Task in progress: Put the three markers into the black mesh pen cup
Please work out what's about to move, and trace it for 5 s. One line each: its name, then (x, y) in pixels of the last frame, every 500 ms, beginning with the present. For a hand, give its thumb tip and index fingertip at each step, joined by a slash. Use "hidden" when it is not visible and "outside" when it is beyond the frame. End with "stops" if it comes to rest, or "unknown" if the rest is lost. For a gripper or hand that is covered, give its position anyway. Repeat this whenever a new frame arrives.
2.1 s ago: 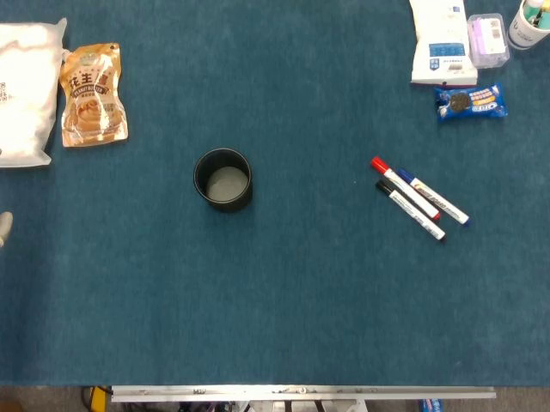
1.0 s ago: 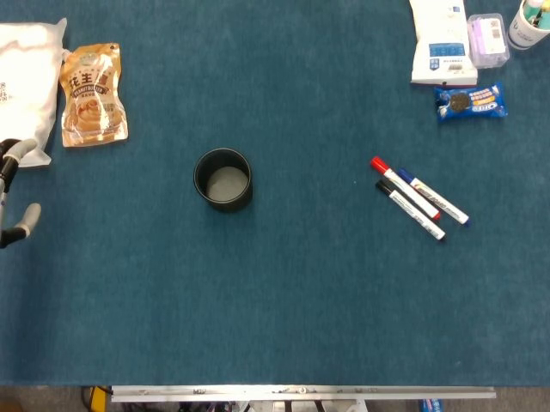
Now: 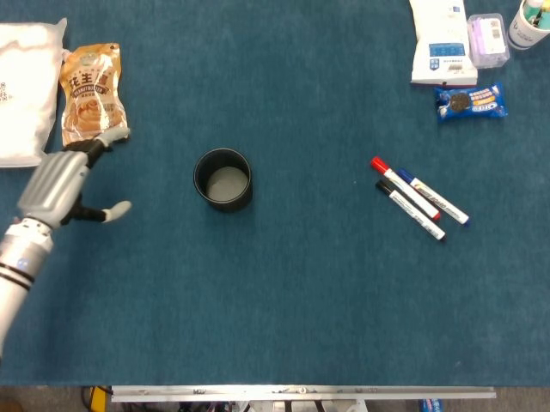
black mesh pen cup: (223, 180) (223, 180) (223, 180) (224, 180) (227, 180) (226, 180) (206, 176) (173, 190) (159, 198) (152, 199) (146, 198)
black-capped marker: (411, 210) (411, 210) (411, 210) (411, 210) (411, 210) (411, 210) (411, 210) (411, 210) (411, 210) (409, 210) (398, 216)
left robot hand: (130, 204)/(128, 131) (187, 206)/(182, 136) (206, 208)/(204, 136) (220, 211)/(221, 138) (231, 210)/(232, 141) (232, 208)/(233, 150) (213, 208)/(218, 146) (180, 224)/(186, 157) (168, 232)/(172, 166) (161, 232)/(164, 165) (157, 231)/(159, 163)
right robot hand: outside outside outside outside outside outside (548, 196)/(543, 155) (486, 222)/(457, 190) (455, 228)/(425, 204) (434, 224)/(405, 208) (411, 221)/(384, 209)

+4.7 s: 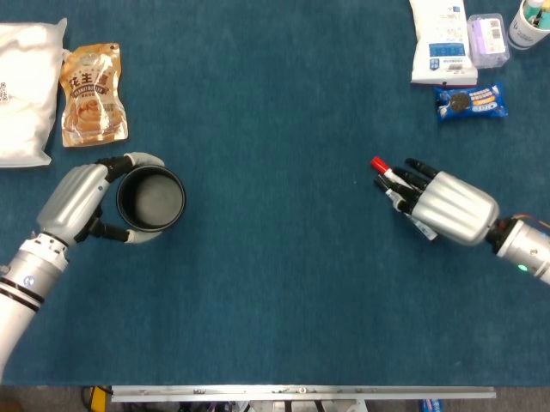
black mesh pen cup: (150, 198) (143, 197) (141, 197) (142, 198) (139, 200) (137, 201) (135, 202) (140, 197) (164, 192) (190, 187) (205, 185)
black-capped marker: (406, 210) (394, 220) (393, 219) (396, 216) (396, 215) (396, 215) (400, 214) (396, 199) (354, 174) (285, 175) (237, 192)
red-capped marker: (406, 188) (406, 188) (406, 188) (408, 185) (408, 185) (408, 185) (415, 179) (431, 166) (438, 160) stops
blue-capped marker: hidden hidden hidden hidden (436, 194) (436, 194) (440, 189) (457, 174) (468, 164) stops
left robot hand: (161, 232)/(163, 164) (154, 231)/(156, 163) (152, 231)/(154, 163) (154, 232)/(155, 163) (150, 234)/(151, 164) (148, 235)/(149, 165) (146, 235)/(147, 164) (151, 231)/(152, 160) (172, 226)/(178, 157) (196, 221)/(205, 154) (210, 219)/(215, 150)
right robot hand: (425, 222)/(398, 208) (401, 221)/(375, 210) (398, 220)/(372, 210) (408, 221)/(383, 214) (415, 236)/(388, 231) (411, 242)/(386, 240) (406, 242)/(385, 241) (397, 226)/(380, 217) (357, 202)/(348, 186) (291, 197)/(289, 179) (243, 209)/(241, 190)

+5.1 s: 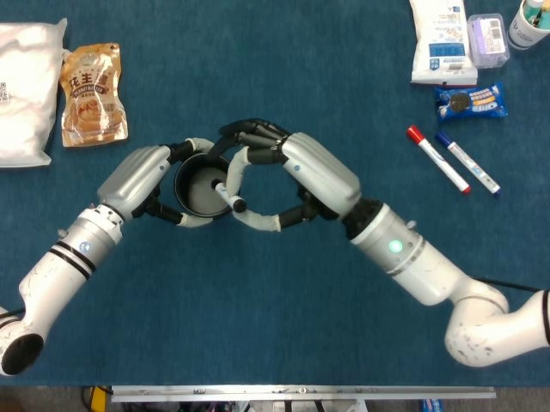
black mesh pen cup: (207, 185) (205, 185) (176, 181) (156, 184) (148, 184) (146, 186) (147, 186) (142, 184) stops
black-capped marker: (229, 196) (208, 197) (186, 178) (172, 190) (165, 191) (164, 193) (164, 193) (160, 192) stops
red-capped marker: (438, 160) (438, 160) (438, 160) (438, 160) (438, 160) (438, 159) (431, 155) (413, 147) (409, 146) (407, 146) (412, 147)
left robot hand: (212, 219)/(217, 148) (210, 218)/(213, 148) (182, 215)/(189, 147) (162, 218)/(169, 148) (155, 217)/(160, 148) (155, 219)/(158, 151) (155, 219)/(159, 151) (151, 218)/(154, 148) (150, 219)/(153, 148) (148, 220)/(151, 148) (147, 220)/(149, 147)
right robot hand: (235, 212)/(232, 193) (215, 210)/(189, 163) (300, 185)/(282, 159) (421, 185)/(397, 160) (469, 186)/(439, 162) (473, 187)/(443, 167) (449, 184)/(422, 168) (421, 183)/(391, 165) (417, 180)/(390, 165) (414, 178)/(391, 165) (411, 177)/(393, 167)

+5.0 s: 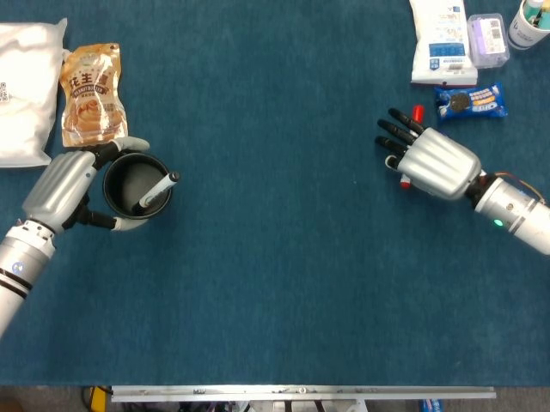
black mesh pen cup: (137, 185) (140, 180) (170, 181) (211, 190) (225, 185) (227, 179) (199, 179) (191, 185) (184, 183) (184, 181) (180, 181)
black-capped marker: (156, 193) (159, 188) (187, 189) (226, 198) (240, 193) (242, 191) (217, 185) (208, 191) (202, 187) (201, 185) (197, 186)
red-capped marker: (412, 147) (397, 142) (323, 147) (259, 152) (236, 179) (222, 196) (203, 189) (193, 196) (187, 193) (187, 191) (183, 191)
left robot hand: (147, 220)/(149, 147) (150, 215)/(151, 141) (178, 216)/(183, 143) (213, 225)/(226, 155) (225, 219)/(240, 149) (223, 214)/(242, 141) (202, 213)/(214, 142) (193, 220)/(205, 149) (187, 217)/(198, 148) (187, 215)/(198, 145) (183, 215)/(193, 145)
right robot hand: (411, 177)/(393, 167) (395, 169)/(384, 159) (328, 173)/(326, 155) (268, 171)/(264, 151) (252, 198)/(239, 161) (250, 220)/(217, 139) (345, 176)/(327, 133) (457, 168)/(437, 141) (487, 177)/(443, 139) (493, 173)/(437, 124) (488, 178)/(432, 130)

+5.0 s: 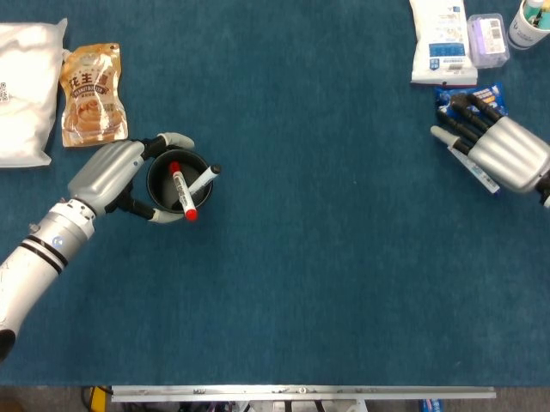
black mesh pen cup: (180, 181) (174, 179) (168, 179) (165, 178) (166, 178) (164, 177) (161, 176) (159, 176) (158, 175) (167, 174) (195, 178)
black-capped marker: (197, 186) (192, 184) (186, 183) (183, 183) (183, 183) (181, 182) (179, 180) (177, 180) (176, 179) (184, 177) (213, 183)
red-capped marker: (183, 191) (177, 190) (172, 188) (170, 188) (170, 188) (168, 187) (166, 187) (164, 186) (162, 185) (171, 184) (199, 188)
blue-capped marker: (468, 164) (451, 164) (422, 165) (390, 152) (388, 151) (388, 150) (387, 150) (389, 149) (387, 151) (370, 142) (317, 149)
left robot hand: (183, 215)/(193, 145) (178, 214)/(187, 142) (173, 213)/(181, 142) (170, 213)/(179, 141) (171, 213)/(180, 141) (169, 212)/(177, 140) (167, 211)/(174, 138) (165, 210)/(172, 137) (164, 210)/(170, 137) (172, 209)/(180, 136) (199, 214)/(210, 142)
right robot hand: (488, 178)/(432, 130) (460, 183)/(402, 139) (413, 187)/(358, 143) (390, 187)/(355, 154) (383, 180)/(367, 164) (380, 177)/(367, 164) (377, 174)/(367, 163) (376, 172)/(368, 161) (374, 167)/(368, 156) (361, 159)/(358, 146) (316, 161)/(312, 148)

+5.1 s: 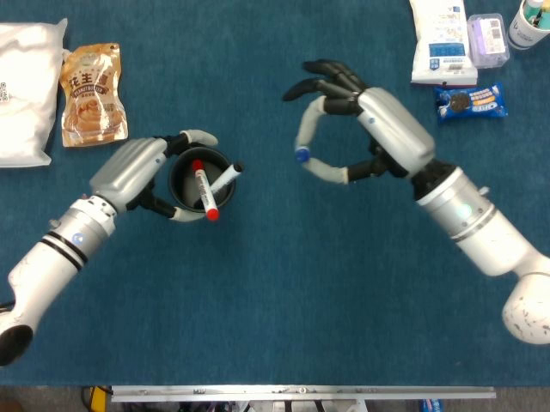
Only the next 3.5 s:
black mesh pen cup: (202, 179) (226, 185) (237, 181) (233, 181) (233, 191) (229, 196) stops
black-capped marker: (219, 185) (241, 192) (254, 186) (252, 185) (251, 194) (247, 201) (233, 186) (233, 186)
red-capped marker: (205, 190) (229, 195) (239, 191) (229, 198) (229, 209) (228, 212) (207, 200) (210, 201)
blue-capped marker: (305, 151) (248, 167) (235, 181) (237, 191) (236, 201) (235, 205) (229, 207) (229, 207)
left robot hand: (205, 215)/(217, 143) (227, 219)/(242, 148) (237, 215)/(252, 142) (234, 215)/(249, 143) (233, 224)/(247, 158) (235, 228)/(248, 160) (211, 209)/(217, 124) (107, 171)/(90, 71)
right robot hand: (305, 162)/(301, 148) (256, 181)/(251, 161) (244, 193)/(236, 174) (261, 193)/(234, 77) (345, 148)/(334, 31) (358, 147)/(351, 30) (400, 140)/(393, 27) (516, 158)/(527, 64)

